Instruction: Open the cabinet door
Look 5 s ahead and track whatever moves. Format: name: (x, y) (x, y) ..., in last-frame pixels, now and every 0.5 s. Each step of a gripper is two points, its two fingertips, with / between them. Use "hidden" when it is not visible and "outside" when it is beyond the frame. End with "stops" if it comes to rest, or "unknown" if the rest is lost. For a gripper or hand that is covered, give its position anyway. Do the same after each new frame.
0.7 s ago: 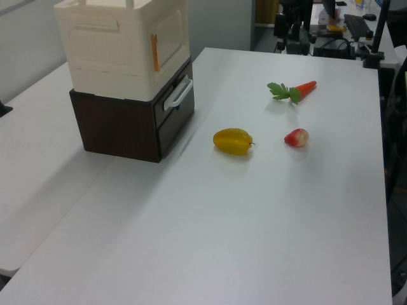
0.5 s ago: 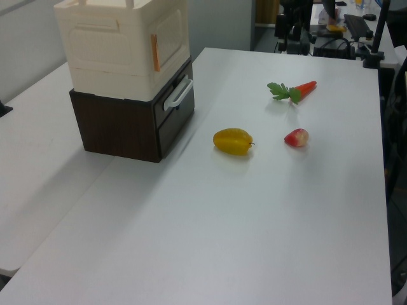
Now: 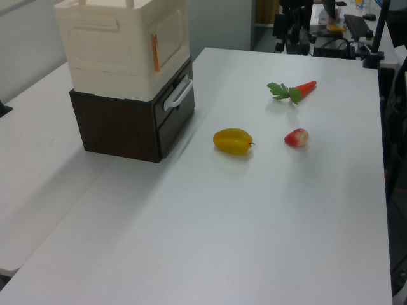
cream cabinet door with orange handle: (168, 39) (168, 39) (168, 39) (168, 39) (168, 39) (168, 39) (168, 39) (168, 39) (171, 39) (192, 38) (213, 33)
gripper: (295, 44)/(282, 52) (287, 46)/(275, 54) (246, 39)/(234, 43) (200, 40)/(189, 44) (171, 45)/(161, 50) (164, 45)/(157, 48) (160, 47)/(154, 50) (157, 48)/(155, 49) (163, 48)/(161, 49) (204, 45)/(202, 47) (267, 39)/(259, 43)

